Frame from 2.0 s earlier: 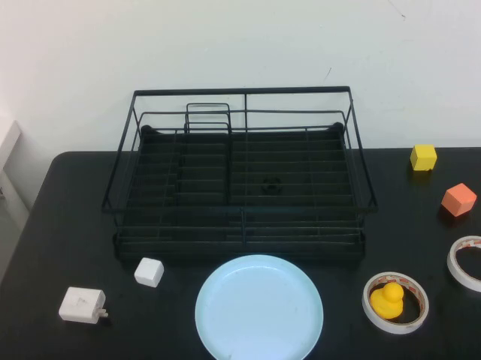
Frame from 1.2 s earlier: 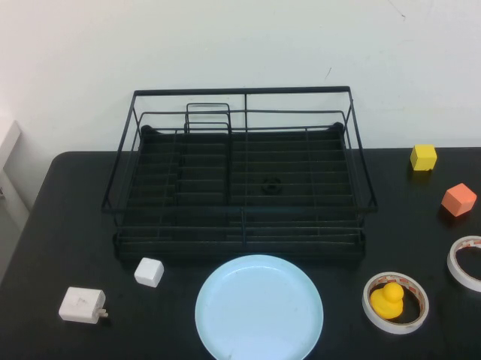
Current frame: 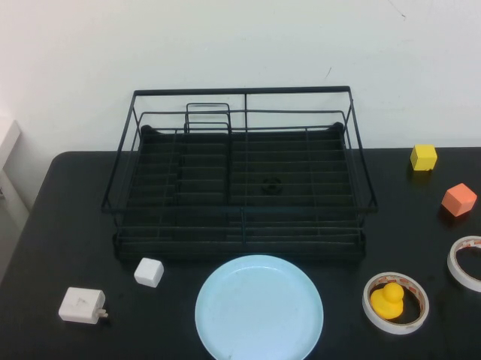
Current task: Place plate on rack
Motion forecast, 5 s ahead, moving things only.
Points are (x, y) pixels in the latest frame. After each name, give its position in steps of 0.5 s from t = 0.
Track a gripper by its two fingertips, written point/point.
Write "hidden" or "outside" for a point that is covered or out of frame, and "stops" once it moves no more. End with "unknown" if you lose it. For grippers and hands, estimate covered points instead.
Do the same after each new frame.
light blue plate: (259, 311) (259, 311) (259, 311) (259, 311) (259, 311) (259, 311) (259, 311) (254, 315) (243, 326) (232, 336) (263, 304)
white tape roll: (395, 303) (395, 303) (395, 303) (395, 303) (395, 303) (395, 303) (396, 303) (394, 305) (387, 309) (380, 313) (380, 313)
yellow rubber duck: (387, 301) (387, 301) (387, 301) (387, 301) (387, 301) (387, 301) (389, 301) (388, 302) (382, 306) (377, 310) (377, 310)
robot's left gripper: outside outside (23, 311)/(23, 311) (99, 351)/(100, 351) (104, 354)/(104, 354) (105, 356)/(105, 356) (104, 352)/(104, 352) (105, 347)/(105, 347) (110, 353)/(110, 352) outside (158, 325)/(193, 312)
robot's right gripper: outside outside (476, 295)/(476, 295) (354, 303)/(354, 303) (298, 313)/(314, 313) (283, 305)/(304, 307) (303, 298)/(325, 300) (296, 310)/(315, 314) (294, 323)/(295, 324) (295, 307)/(296, 307) (335, 263)/(336, 262)

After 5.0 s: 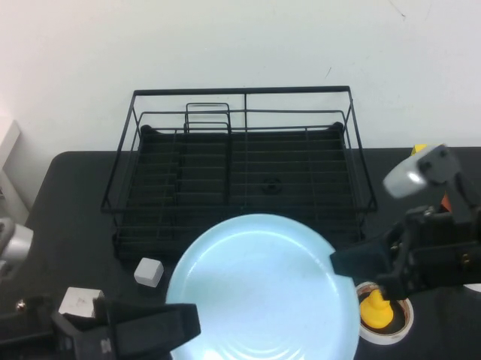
light blue plate: (263, 304) (252, 326) (233, 315) (238, 282) (183, 164) (164, 90) (177, 109) (187, 127) (194, 138) (211, 139) (211, 137)
robot's left gripper: (158, 325)/(193, 312) (148, 331)/(186, 329) (160, 329)/(166, 330) (170, 299)/(175, 301) (103, 148)/(111, 150) (126, 49)/(132, 55) (157, 75)/(160, 81) (159, 97)/(162, 102) (171, 86)/(182, 108) (151, 41)/(162, 52) outside
robot's right gripper: (335, 263)/(336, 262) (330, 280)/(331, 279) (316, 257)/(316, 256) (309, 243)/(307, 221) (391, 107)/(390, 90) (421, 218)/(422, 218) (433, 250)/(433, 249) (435, 253)/(435, 252) (437, 256)/(437, 256) (438, 252)/(438, 251) (452, 237)/(452, 237)

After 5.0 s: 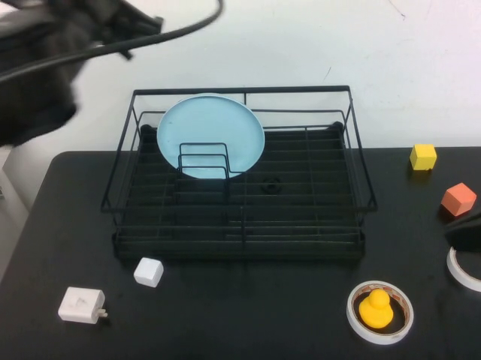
robot's left gripper: outside (140, 15)/(140, 15) outside outside (6, 235)/(6, 235) (31, 286)/(31, 286) outside outside outside outside outside
robot's right gripper: (452, 237)/(452, 237) outside outside outside outside outside outside stops

